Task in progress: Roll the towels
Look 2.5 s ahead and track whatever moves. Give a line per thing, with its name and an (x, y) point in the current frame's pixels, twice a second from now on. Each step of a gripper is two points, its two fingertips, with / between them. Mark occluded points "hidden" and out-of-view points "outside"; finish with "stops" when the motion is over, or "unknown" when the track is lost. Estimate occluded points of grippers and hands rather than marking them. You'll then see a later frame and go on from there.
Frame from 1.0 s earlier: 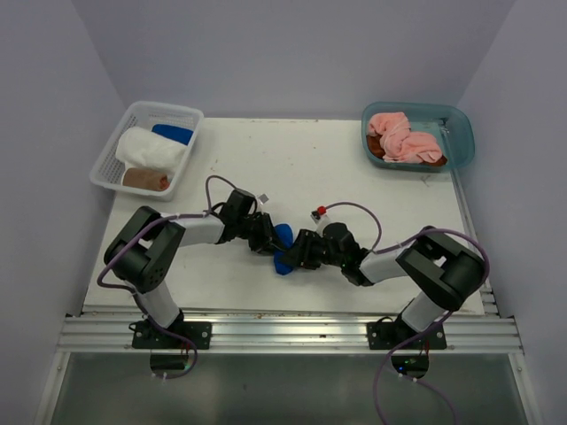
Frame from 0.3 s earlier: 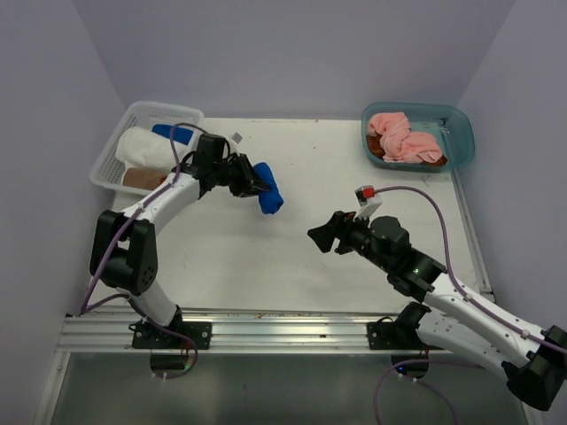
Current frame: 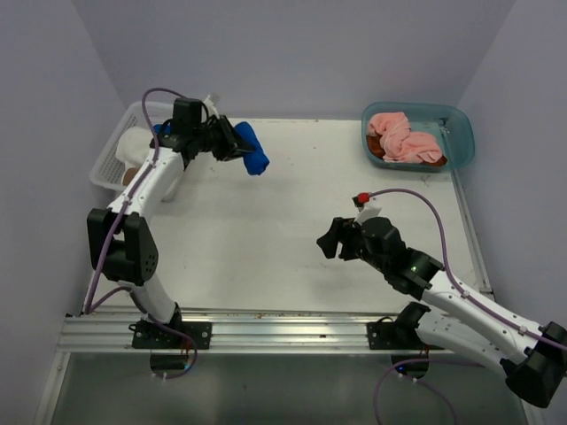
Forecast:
rolled blue towel: (252, 148) (182, 110) (176, 119) stops
robot's left gripper: (251, 151)/(253, 150) (184, 114)/(185, 112) (177, 124)/(178, 122) (176, 125)/(178, 118) (175, 130)/(178, 119) (165, 124)/(170, 112)
robot's right gripper: (318, 241)/(338, 238) (320, 246)/(340, 243) (321, 242)/(341, 241) (321, 241)/(342, 241) (321, 241)/(342, 241) (328, 240)/(350, 239)

